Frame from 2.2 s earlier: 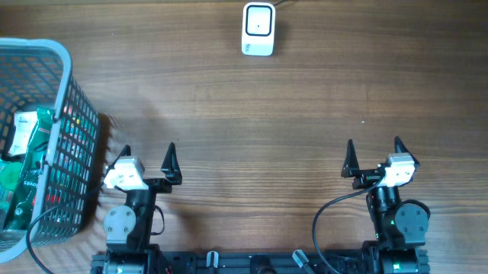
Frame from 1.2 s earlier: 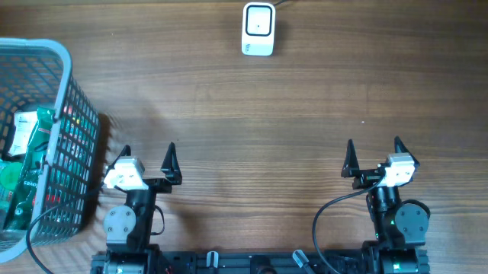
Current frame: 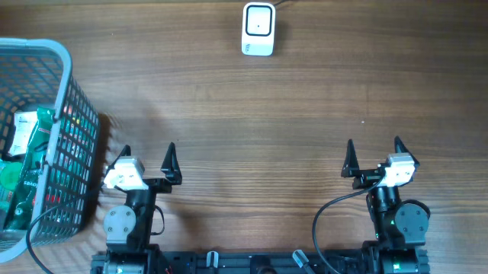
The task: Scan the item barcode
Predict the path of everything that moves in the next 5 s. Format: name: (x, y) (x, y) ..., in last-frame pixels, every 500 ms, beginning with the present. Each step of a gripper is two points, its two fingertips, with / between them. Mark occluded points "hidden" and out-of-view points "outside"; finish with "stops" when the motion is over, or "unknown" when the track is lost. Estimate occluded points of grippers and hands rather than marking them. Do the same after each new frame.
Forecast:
robot's left gripper: (131, 146)/(170, 144) (131, 146)/(170, 144) (132, 146)/(170, 144) (132, 146)/(170, 144) (133, 151)/(170, 148) (123, 136)/(163, 129) (128, 132)/(168, 125) (129, 120)/(168, 113) (74, 75)/(118, 51) outside (40, 147)/(10, 113)

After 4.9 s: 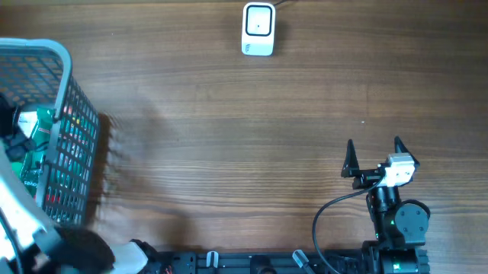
green 3M gloves packet: (32, 169) (32, 169) (30, 153) (24, 85) (174, 68) (273, 113) (280, 151) (262, 135) (267, 139) (271, 143) (271, 143)
robot's left gripper: (23, 141)/outside (66, 157)/(41, 134) (57, 141)/(57, 141) outside (179, 53)/(179, 53) (280, 144)/(280, 144) (279, 170)/(279, 170) (246, 142)/(269, 155) (245, 87)/(278, 107) (135, 48)/(195, 51) (71, 75)/(131, 53)

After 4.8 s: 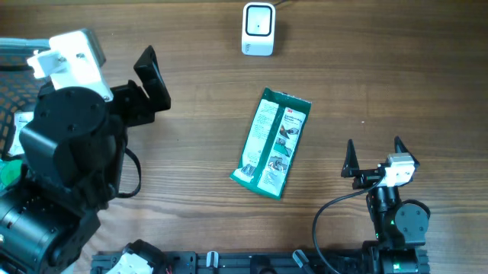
green-lidded jar: (19, 177) (19, 177) (19, 177) (19, 177) (19, 177) (19, 177) (22, 166) (31, 111) (72, 68) (165, 107) (233, 136)
robot's left gripper: (86, 65)/(149, 52) (14, 97)/(60, 52) outside outside (30, 194)/(13, 158) (34, 193)/(14, 161) (38, 190)/(28, 171) outside (128, 69)/(140, 46) (210, 120)/(231, 112) (219, 135)/(253, 126)

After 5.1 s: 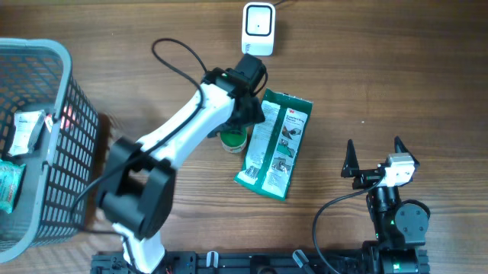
robot's left gripper: (218, 130)/(253, 120) (120, 77)/(159, 46) (11, 112)/(33, 60) outside outside outside outside outside outside outside outside

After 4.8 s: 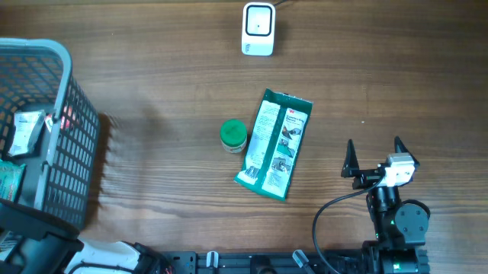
teal wipes pack: (7, 186) (7, 186) hidden hidden hidden hidden hidden hidden hidden hidden (61, 93)
robot's left gripper: outside outside outside outside outside/(4, 172) outside outside/(3, 173) (5, 188)/(16, 153) outside/(6, 157) (7, 172)/(11, 160) outside/(2, 75)

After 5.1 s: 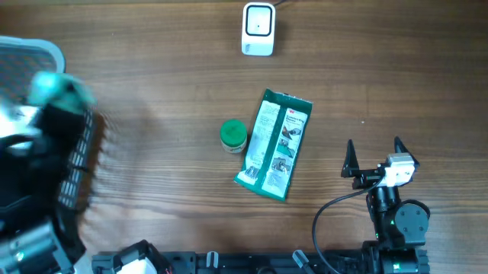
teal wipes pack: (61, 93) (207, 137) (226, 163) stops
small red and white pack: hidden (57, 118) (57, 118) (56, 118) (56, 118) (55, 118) (17, 101) (145, 99) (195, 130) (201, 138) (201, 138)
robot's left gripper: (62, 98)/(69, 85) (205, 165)/(220, 158) (157, 117)/(195, 91) outside (46, 146)/(42, 111) (61, 129)/(61, 121) (11, 110)/(11, 98) (135, 96)/(142, 85) (196, 138)/(213, 121) (32, 99)/(45, 47) outside

